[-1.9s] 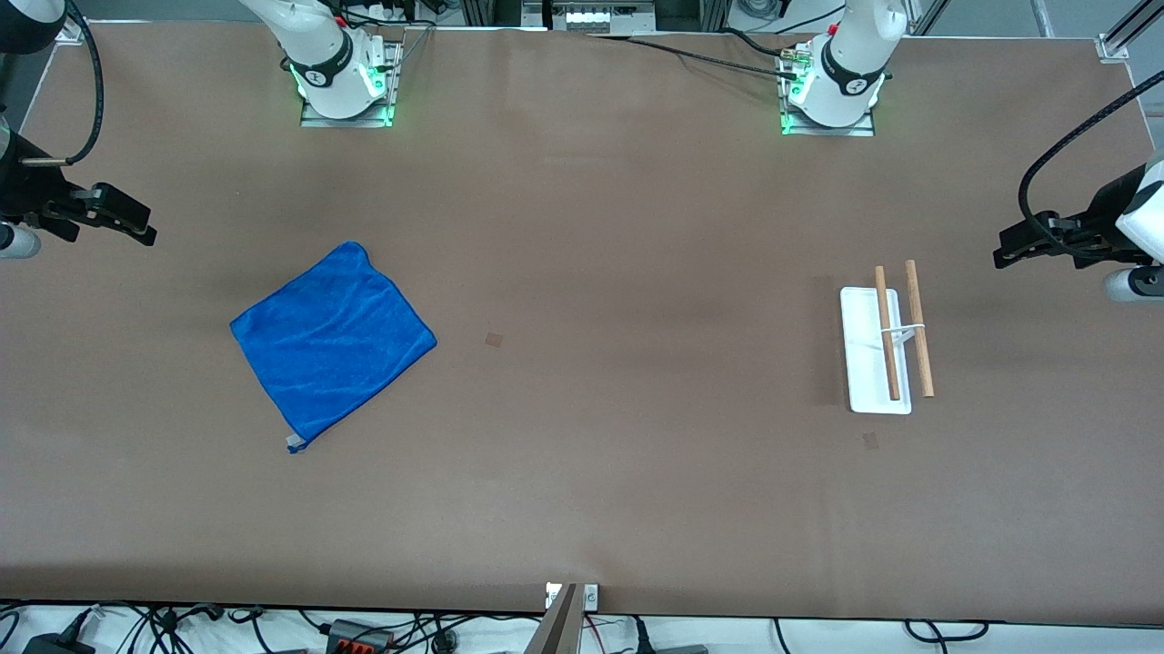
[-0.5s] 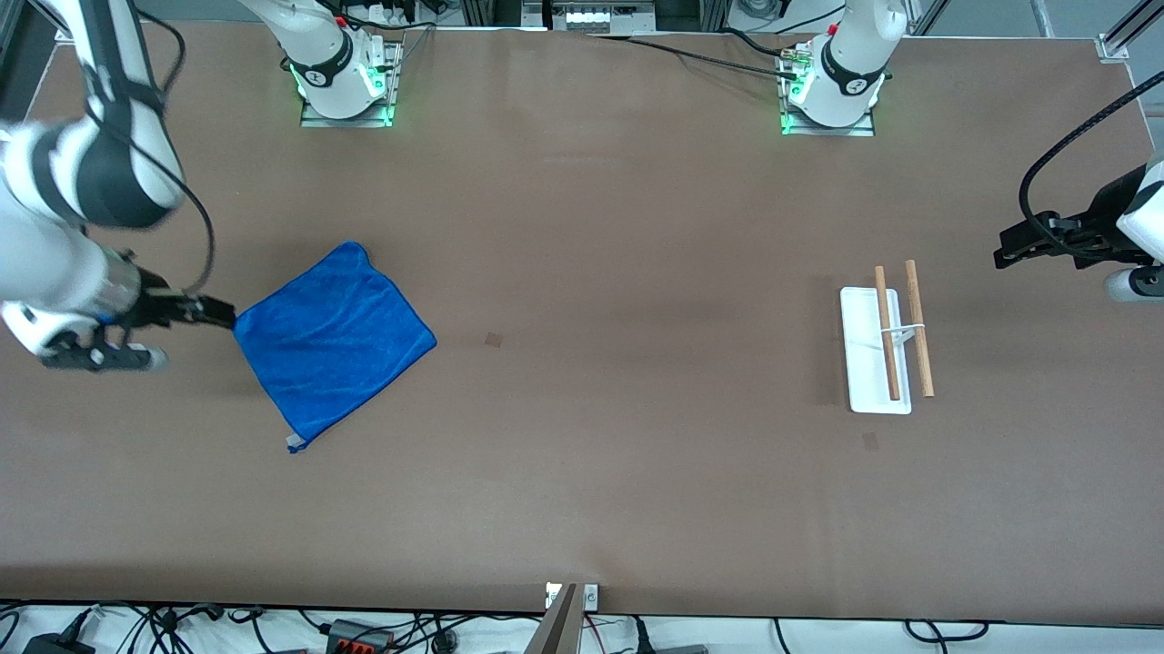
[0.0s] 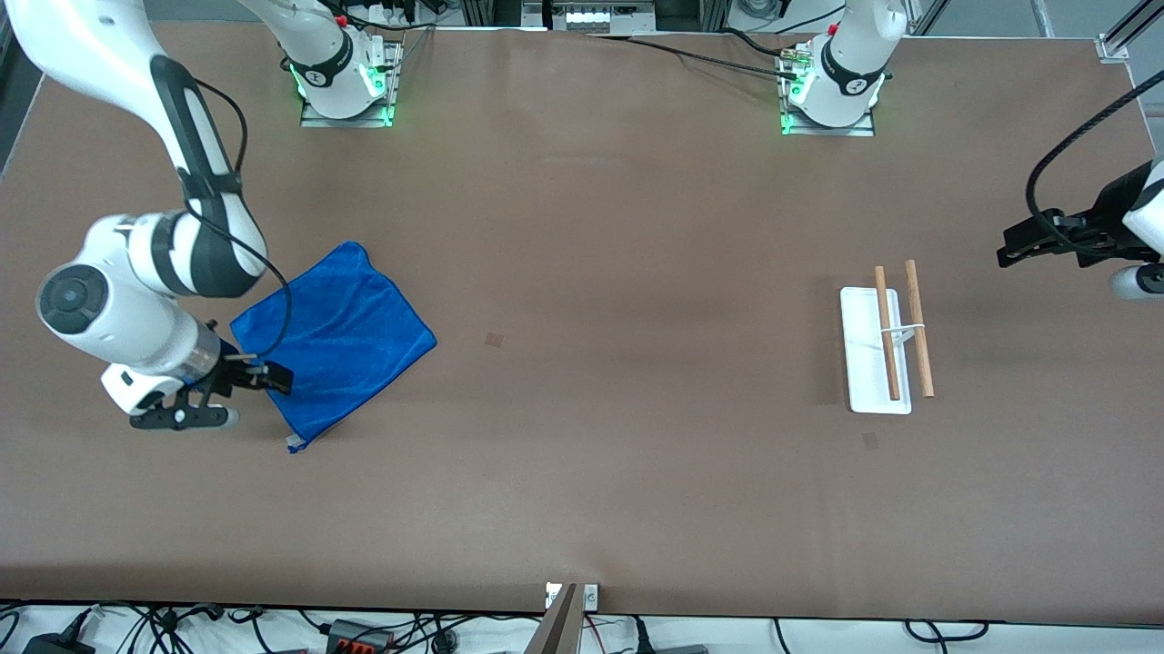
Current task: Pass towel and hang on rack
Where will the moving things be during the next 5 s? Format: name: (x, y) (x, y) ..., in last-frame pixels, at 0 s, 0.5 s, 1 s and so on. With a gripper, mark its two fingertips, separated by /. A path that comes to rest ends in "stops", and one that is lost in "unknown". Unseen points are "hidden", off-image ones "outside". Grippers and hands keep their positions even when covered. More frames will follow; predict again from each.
blue towel: (333, 340) (333, 340) (333, 340) (333, 340) (333, 340) (333, 340) (333, 340) (334, 339) (356, 355) (427, 411) (565, 377)
robot's left gripper: (1002, 260)/(1075, 261) (1004, 257)/(1075, 257) (1003, 256)/(1074, 256) (1003, 256)/(1074, 256) (1002, 256)/(1074, 256) (1002, 256)/(1074, 256) (1002, 256)/(1074, 256) (1003, 256)/(1074, 256) (1003, 256)/(1074, 256) (997, 259)/(1067, 260) (979, 264)/(1046, 266)
robot's right gripper: (231, 394)/(285, 392) (266, 410)/(317, 407) (271, 420)/(320, 417) (283, 417)/(327, 415) (290, 418)/(331, 416) (291, 420)/(333, 419) (301, 423)/(324, 422) (313, 419)/(314, 419) (312, 404)/(314, 404) (413, 392)/(415, 392) (567, 349)/(568, 347)

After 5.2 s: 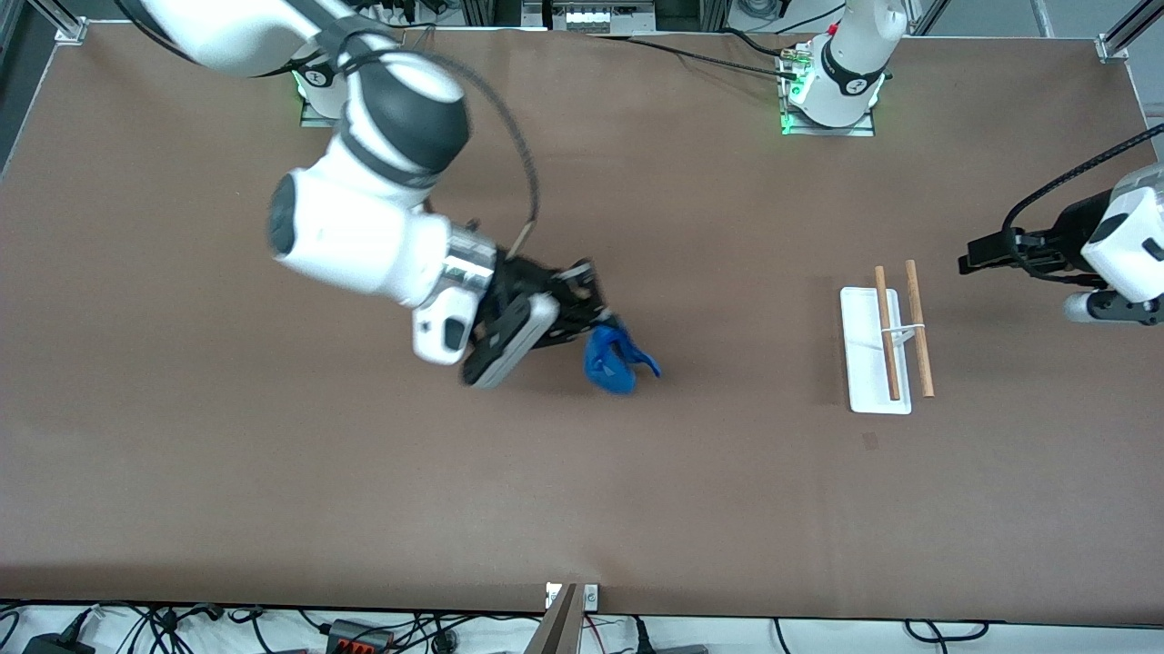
blue towel: (615, 358) (698, 324) (686, 331) (693, 326) (688, 332) (690, 334) (692, 340) (694, 347) (738, 346) (813, 337) (889, 329)
robot's left gripper: (963, 266)/(1027, 269) (893, 268)/(951, 285) (848, 278)/(888, 329) (772, 281)/(796, 342) (755, 295)/(756, 358) (726, 295)/(723, 359) (694, 296)/(687, 349) (681, 321)/(681, 328) (718, 341)/(718, 344) (782, 348)/(782, 352) (884, 317)/(885, 321)
robot's right gripper: (614, 329)/(616, 327) (723, 281)/(724, 279) (718, 287)/(720, 286) (718, 290)/(720, 288) (717, 291)/(719, 289) (717, 295)/(718, 294) (714, 314)/(716, 312) (714, 315)/(715, 314) (711, 318)/(719, 311) (683, 334)/(727, 293) (612, 377)/(663, 339)

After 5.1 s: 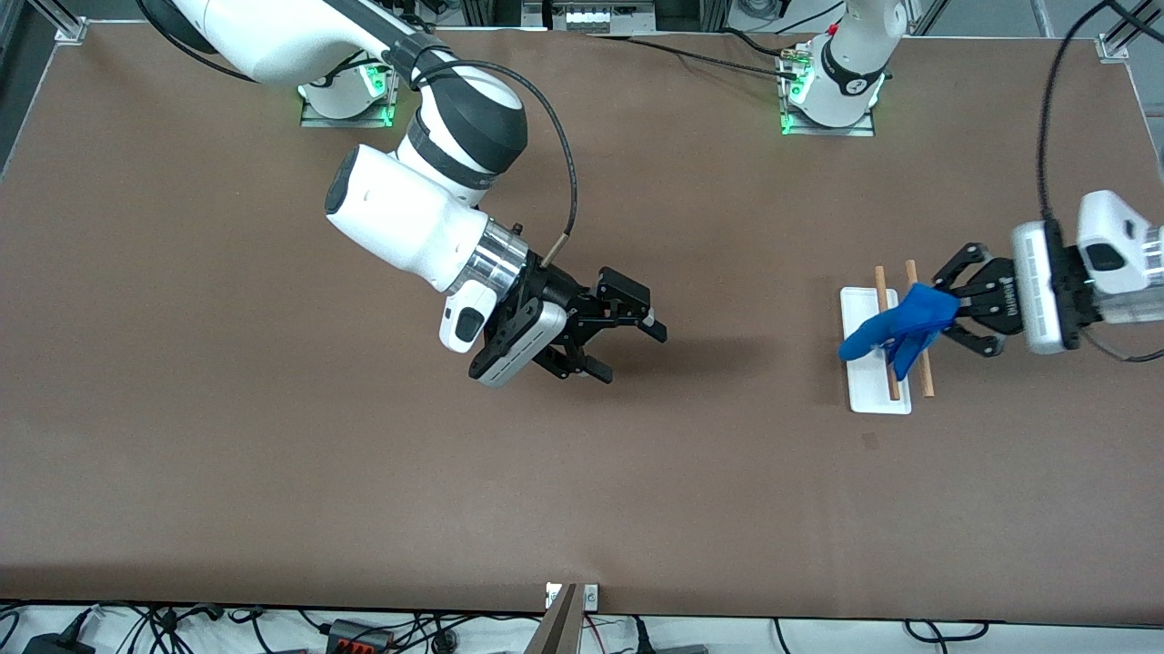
blue towel: (902, 327) (959, 309) (1016, 291) (989, 293) (940, 301) (916, 309) (899, 316) (898, 316) (902, 318) (929, 311) (945, 321)
robot's left gripper: (903, 309)/(903, 313) (992, 269)/(993, 273) (1040, 258)/(1041, 261) (978, 282)/(980, 284) (929, 276)/(931, 278) (902, 290)/(904, 292) (882, 300)/(884, 302) (879, 310)/(881, 311) (880, 324)/(882, 326) (921, 297)/(923, 298) (947, 303)/(949, 305)

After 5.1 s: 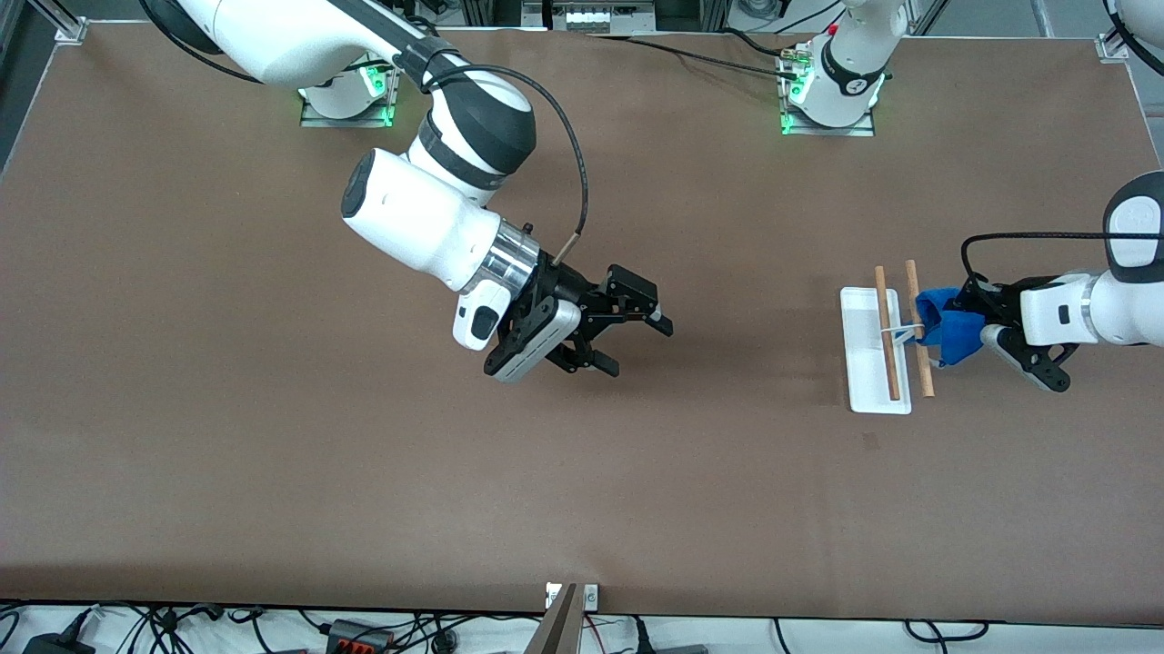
blue towel: (948, 323) (928, 332) (907, 334) (897, 334) (888, 334) (874, 332) (867, 331) (873, 329) (881, 327) stops
robot's left gripper: (947, 306)/(949, 307) (922, 316)/(924, 317) (890, 313)/(892, 314) (873, 318)/(875, 319) (861, 319)/(864, 320) (853, 318)/(863, 321) (845, 316)/(870, 324) (860, 320)/(886, 328) (901, 316)/(930, 325) (929, 307)/(963, 317) (943, 300)/(987, 313)
robot's right gripper: (619, 370)/(669, 332) (618, 371)/(668, 333) (617, 371)/(667, 334) (617, 371)/(667, 334) (617, 372)/(667, 334) (617, 372)/(667, 334) (617, 372)/(667, 334) (579, 378)/(629, 346) (452, 375)/(501, 352) (321, 351)/(380, 342) (158, 336)/(226, 342)

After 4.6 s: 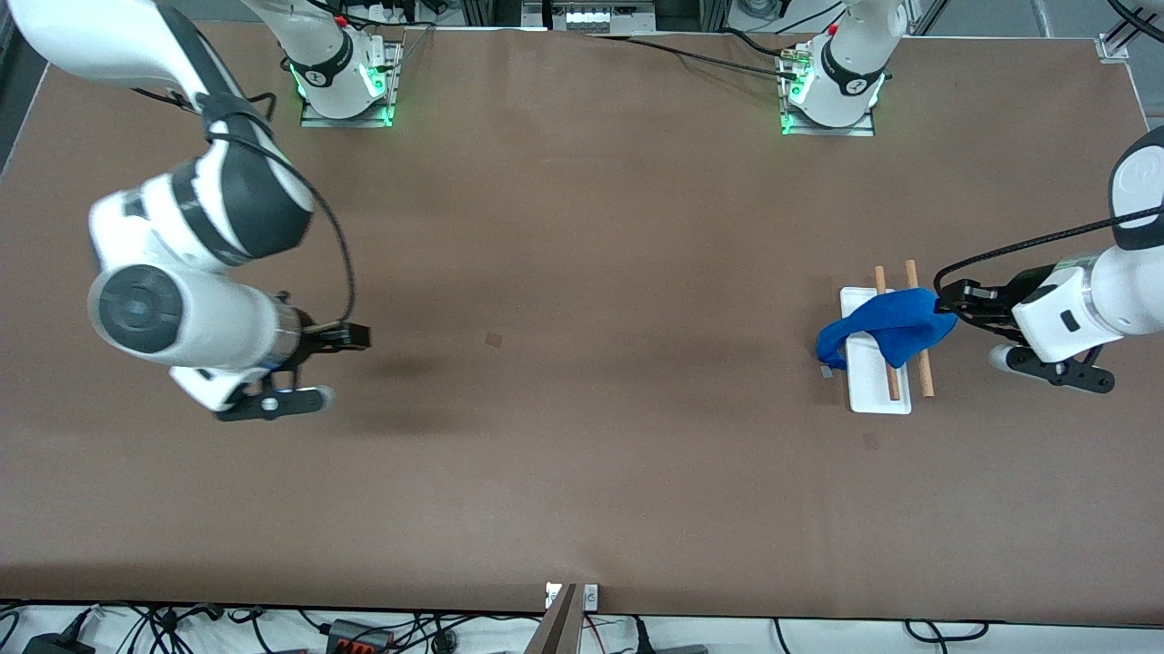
robot's left gripper: (937, 307)/(972, 317) (938, 297)/(992, 312) (970, 309)/(1037, 321) (967, 303)/(1036, 309) (960, 310)/(1023, 314) (976, 294)/(1041, 297) (1000, 278)/(1071, 282) (1009, 241)/(1082, 247) (1004, 224)/(1078, 231) (997, 230)/(1070, 237) (987, 230)/(1058, 237)
robot's right gripper: (295, 350)/(356, 344) (126, 321)/(198, 331) (42, 286)/(117, 299) (51, 274)/(123, 286) (61, 221)/(133, 230) (70, 213)/(141, 220) stops

